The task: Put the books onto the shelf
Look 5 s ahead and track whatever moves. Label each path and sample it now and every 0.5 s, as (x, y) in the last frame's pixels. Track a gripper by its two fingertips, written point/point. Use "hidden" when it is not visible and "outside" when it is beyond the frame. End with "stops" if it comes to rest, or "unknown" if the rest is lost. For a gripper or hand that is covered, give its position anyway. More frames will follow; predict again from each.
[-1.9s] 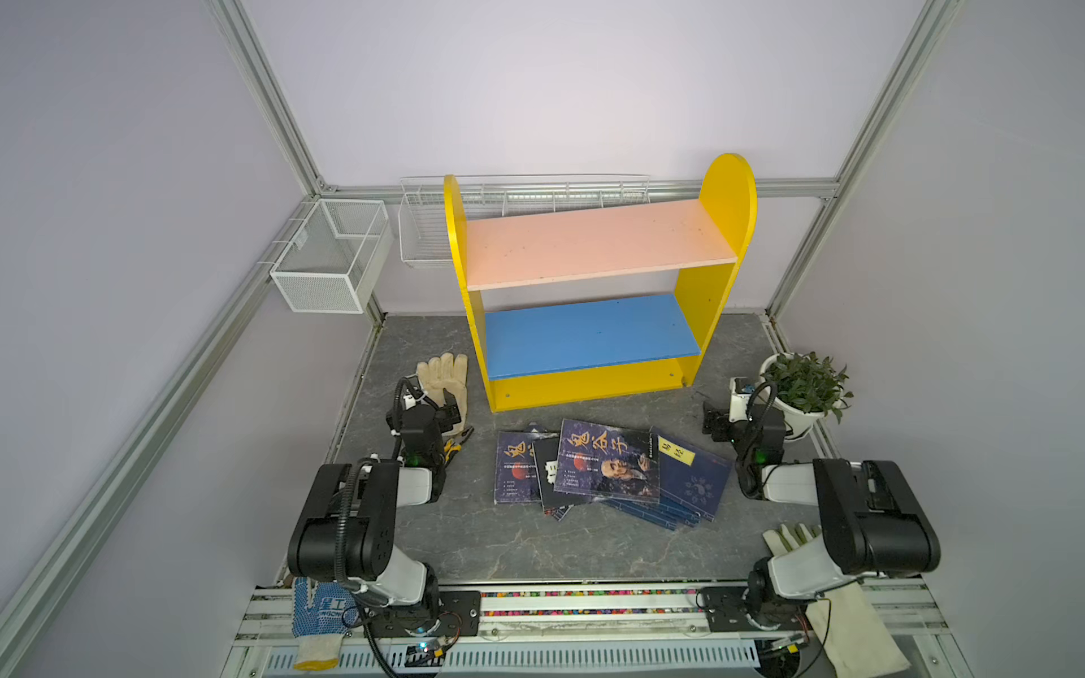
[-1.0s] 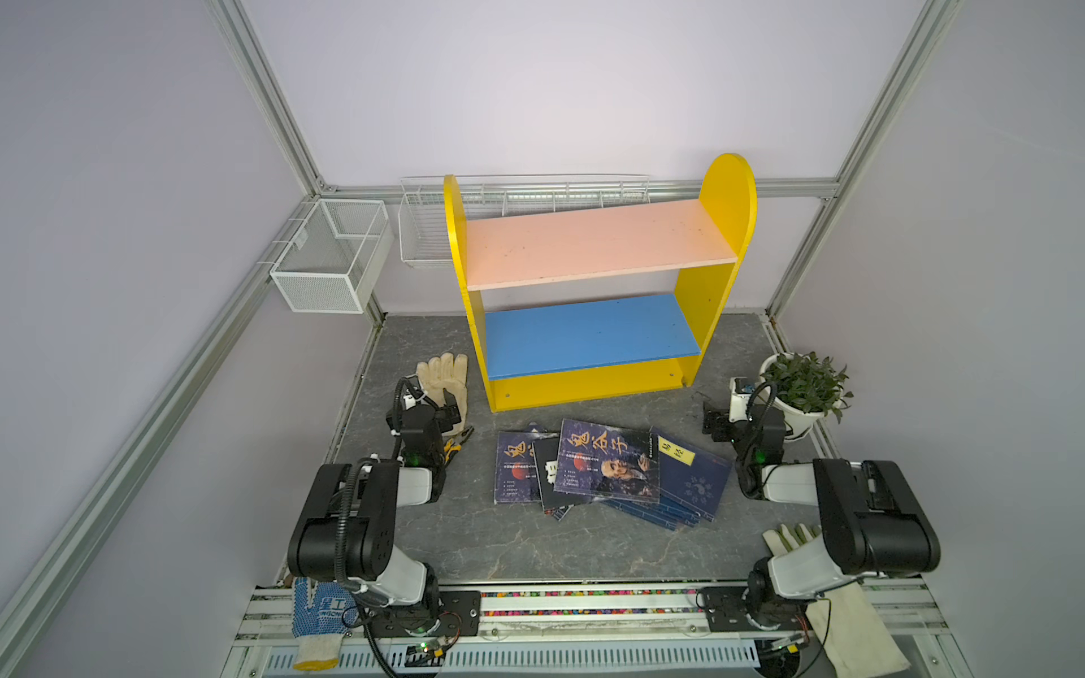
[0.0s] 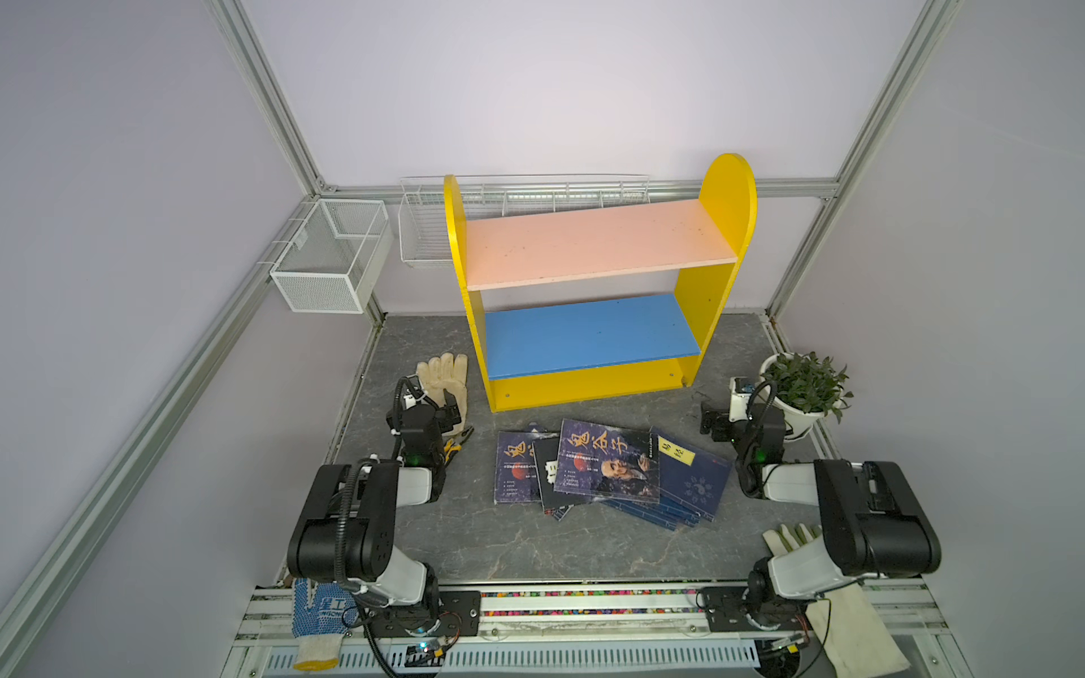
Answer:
purple portrait-cover book: (607, 461) (607, 461) (607, 461) (606, 461) (601, 458) (599, 444) (595, 420) (587, 374) (580, 352) (560, 362) (534, 298)
robot's left gripper: (402, 403)/(445, 392) (395, 389)/(439, 370) (502, 416)/(547, 421) (543, 446)/(573, 459) (550, 451)/(567, 459) (553, 448)/(570, 455) (493, 408)/(524, 402) (448, 442)/(475, 419) (446, 449)/(472, 425) stops
robot's right gripper: (703, 403)/(742, 403) (695, 378)/(730, 383) (650, 460)/(679, 463) (640, 481)/(661, 487) (636, 466)/(643, 468) (632, 445)/(638, 447) (632, 432)/(634, 433) (628, 380)/(630, 380) (618, 360)/(619, 361) (604, 369)/(605, 369) (598, 286)/(598, 285)

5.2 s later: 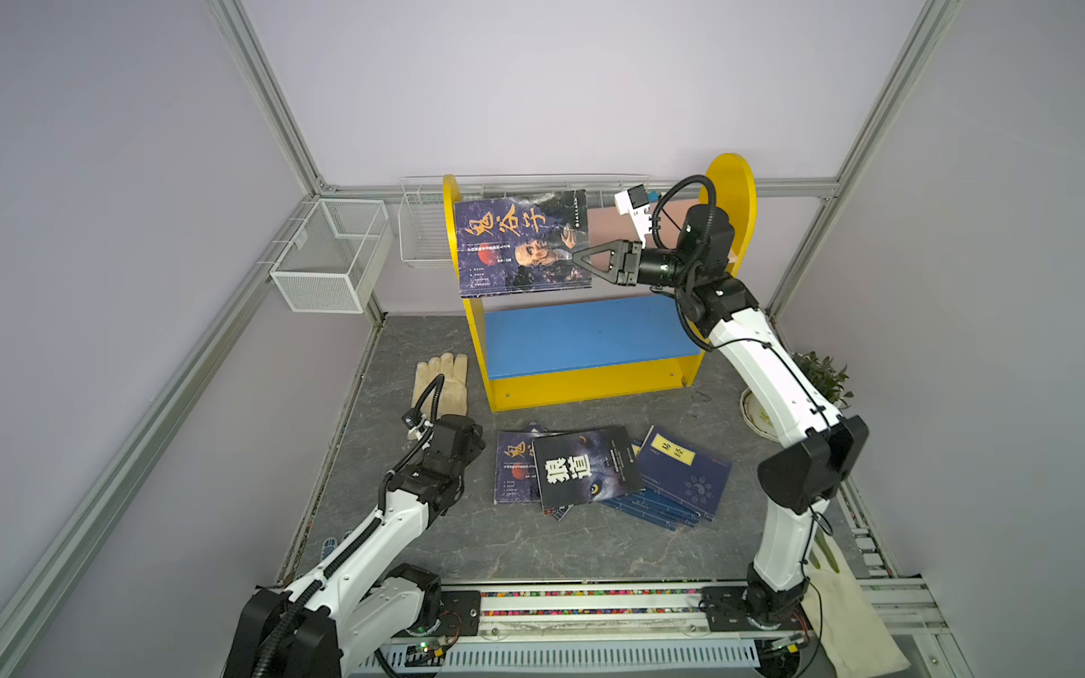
black wolf-cover book: (587, 466) (587, 466) (587, 466) (587, 466) (587, 466) (587, 466) (587, 466) (589, 467) (593, 466) (589, 451) (596, 396)
robot's left gripper: (441, 453)/(468, 430) (439, 454)/(466, 431) (439, 454)/(466, 431) (440, 453)/(466, 430) (445, 449)/(472, 429) (466, 442)/(495, 430) (506, 435)/(535, 432) (529, 452)/(551, 454) (542, 451)/(544, 451) (540, 443)/(542, 443) (537, 423)/(558, 414)
robot's right gripper: (574, 256)/(574, 256) (574, 240)/(575, 241) (564, 241)/(576, 242) (571, 239)/(605, 232) (568, 248)/(596, 241) (552, 254)/(585, 245) (612, 341)/(649, 330) (623, 480)/(651, 473) (623, 468)/(635, 473) (618, 437)/(621, 438) (634, 382)/(635, 383)

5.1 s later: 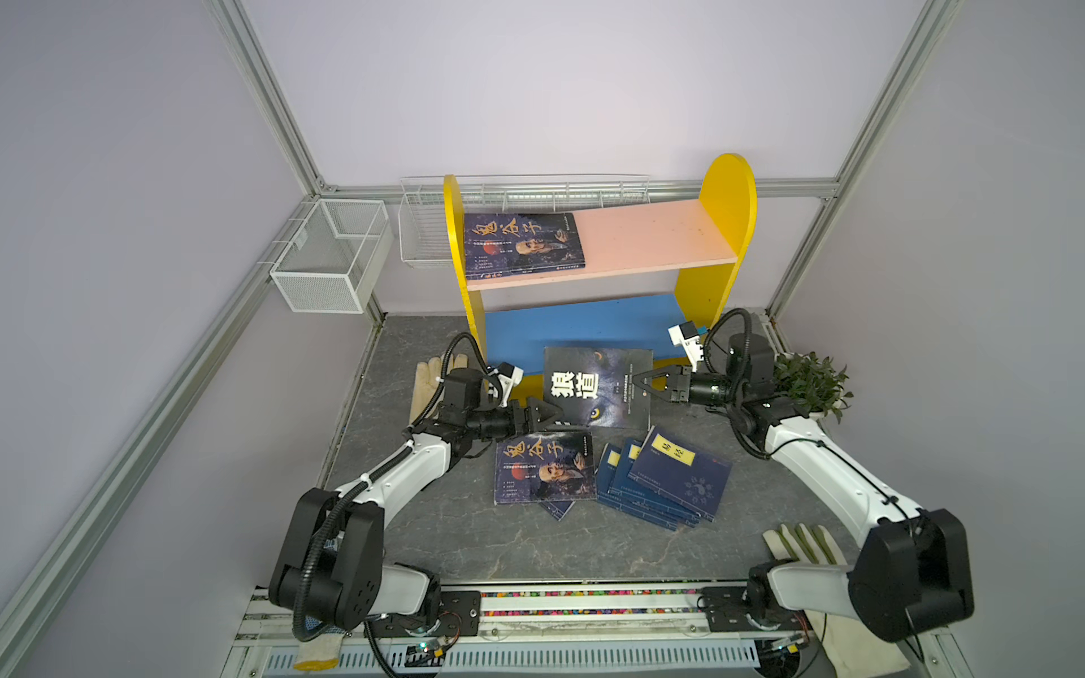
black wolf-cover book: (597, 388) (593, 378) (588, 361) (585, 353) (585, 352) (584, 312) (560, 216) (529, 209) (522, 218) (522, 221) (523, 229)
robot's left gripper: (541, 423)/(560, 414) (558, 405)/(560, 404) (558, 392)/(559, 390) (555, 379)/(556, 377) (544, 385)/(554, 377) (485, 413)/(506, 396) (473, 420)/(496, 402) (471, 424)/(495, 406) stops
robot's right gripper: (633, 379)/(634, 380) (631, 372)/(631, 373) (632, 372)/(641, 380) (626, 369)/(629, 373) (626, 373)/(627, 374) (650, 352)/(649, 350) (602, 240)/(602, 241) (572, 232)/(573, 234) (565, 238)/(566, 241) (566, 242)/(567, 245) (559, 244)/(569, 253)

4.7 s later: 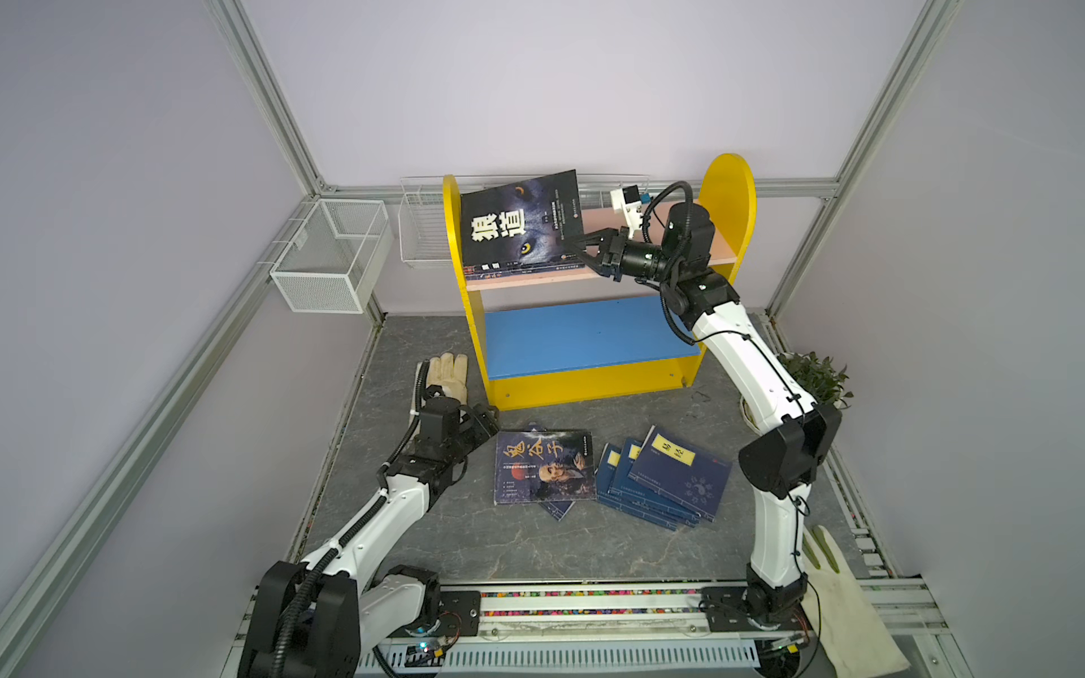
robot's left gripper: (472, 428)/(496, 410) (472, 428)/(496, 411) (471, 428)/(495, 410) (471, 428)/(495, 410) (471, 428)/(495, 410) (472, 427)/(495, 410) (472, 426)/(496, 409) (472, 425)/(496, 408) (472, 427)/(497, 412) (477, 447)/(503, 434) (498, 467)/(522, 459)
robot's right gripper: (566, 243)/(567, 245) (555, 247)/(574, 254) (564, 250)/(594, 250) (568, 247)/(582, 247) (555, 245)/(581, 242) (559, 261)/(587, 246) (565, 269)/(588, 253) (569, 265)/(580, 257) (565, 280)/(591, 261) (584, 401)/(605, 385) (581, 473)/(600, 466)

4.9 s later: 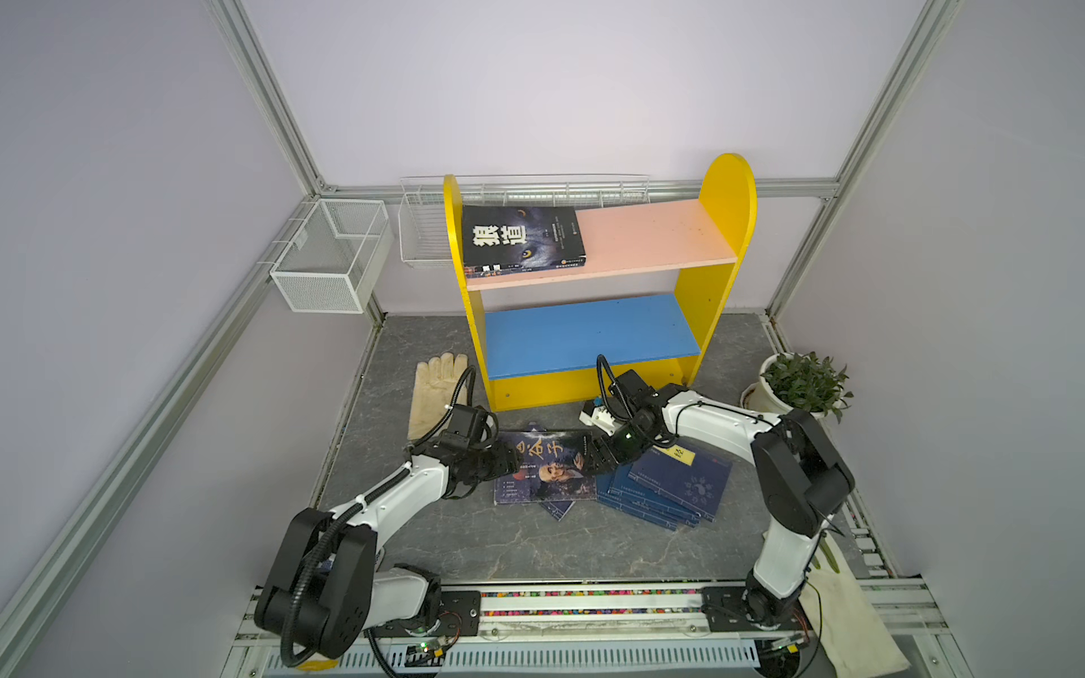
purple portrait-cover book: (544, 466) (553, 458) (556, 441) (570, 385) (569, 373) (567, 361) (564, 341) (572, 286) (580, 231) (554, 203) (527, 209)
robot's left gripper: (495, 468)/(521, 459) (510, 460)/(520, 457) (513, 450)/(525, 445) (516, 424)/(534, 409) (535, 394)/(536, 393) (531, 377)/(531, 375) (528, 371)/(527, 369) (515, 373)/(520, 368) (478, 410)/(493, 398) stops
robot's right gripper: (584, 473)/(603, 465) (582, 448)/(592, 446) (585, 419)/(588, 419) (607, 373)/(608, 374) (610, 368)/(611, 368) (616, 368)/(623, 372) (600, 368)/(602, 370) (621, 373)/(622, 374) (647, 306)/(647, 304) (599, 223)/(599, 224) (570, 233)/(571, 235)

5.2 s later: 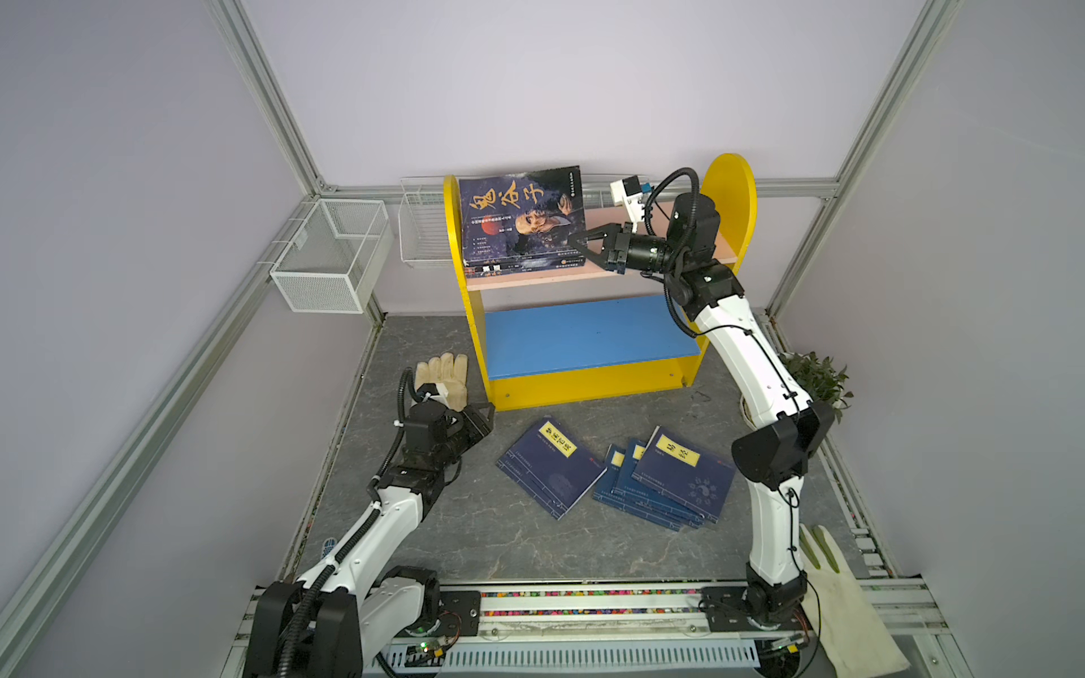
robot's right gripper: (569, 239)/(570, 240) (561, 233)/(574, 238) (546, 245)/(575, 239) (546, 255)/(589, 240) (571, 245)/(605, 239) (562, 245)/(587, 241) (569, 245)/(580, 243) (557, 252)/(582, 244) (559, 261)/(583, 249) (564, 258)/(580, 251) (556, 264)/(582, 250)

